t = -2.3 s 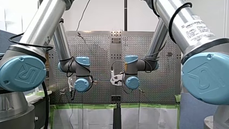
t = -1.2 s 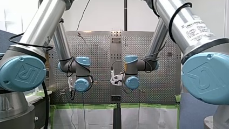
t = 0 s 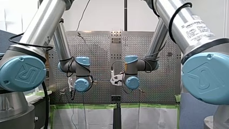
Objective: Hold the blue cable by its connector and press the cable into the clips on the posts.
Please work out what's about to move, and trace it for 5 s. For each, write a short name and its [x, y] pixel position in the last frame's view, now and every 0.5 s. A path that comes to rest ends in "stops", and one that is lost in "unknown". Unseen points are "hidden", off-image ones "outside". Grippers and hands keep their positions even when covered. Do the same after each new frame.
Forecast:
blue cable: [83, 99] [81, 101] [80, 103] [80, 103] [79, 102] [79, 95] [79, 88] [78, 81] [74, 75] [70, 72] [69, 71]
robot's left gripper: [90, 79] [89, 84] [89, 84] [89, 84] [87, 83] [83, 77] [84, 68] [83, 58] [80, 43] [77, 33] [74, 35]
robot's right gripper: [122, 76] [119, 85] [119, 88] [119, 88] [120, 86] [120, 77] [115, 61] [113, 46] [113, 39] [110, 42] [107, 36]

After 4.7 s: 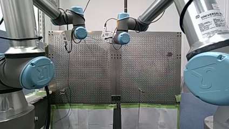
blue cable: [69, 71] [69, 71] [62, 68] [63, 68] [63, 68] [63, 67] [63, 67] [63, 67] [62, 67] [62, 66] [65, 67]
robot's left gripper: [76, 34] [73, 35] [70, 32] [69, 33] [70, 37] [72, 37] [71, 35] [71, 37] [71, 39] stops
robot's right gripper: [109, 40] [107, 34] [106, 32] [106, 33] [107, 34] [109, 34] [111, 34] [112, 35] [111, 40] [111, 35] [110, 33]

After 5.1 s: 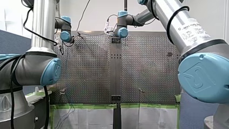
robot's left gripper: [72, 40] [73, 38] [75, 38] [76, 34] [79, 33] [78, 34] [77, 34] [76, 34] [75, 32] stops

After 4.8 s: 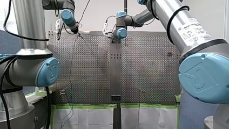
robot's left gripper: [76, 30] [76, 31] [79, 32] [84, 34] [84, 34] [84, 34] [85, 34] [85, 34] [87, 33] [88, 39] [93, 50]
robot's right gripper: [109, 35] [109, 35] [109, 35] [109, 35] [108, 35] [108, 35] [108, 36] [109, 36] [109, 36] [111, 42] [114, 48]

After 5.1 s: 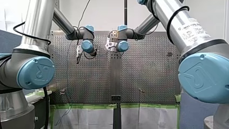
blue cable: [67, 65] [67, 65] [68, 65] [68, 65] [70, 65] [74, 67] [80, 68] [86, 69] [89, 69] [91, 69] [93, 69]
robot's left gripper: [94, 53] [101, 64] [105, 72] [104, 74] [105, 81] [109, 88] [114, 97] [120, 96] [124, 93] [128, 96] [132, 95]
robot's right gripper: [114, 49] [117, 55] [122, 69] [126, 81] [133, 86] [140, 97] [149, 105] [155, 103] [160, 96] [157, 94] [159, 94]

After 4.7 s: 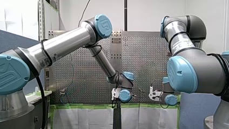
blue cable: [92, 69] [94, 69] [96, 69] stops
robot's left gripper: [129, 93] [133, 98] [135, 94] [137, 90] [136, 90] [136, 91] [136, 94] [135, 91] [134, 89] [132, 96] [133, 93]
robot's right gripper: [157, 94] [159, 93] [159, 92] [161, 91] [162, 90] [164, 90] [164, 90] [164, 89] [164, 90] [165, 90] [165, 89]

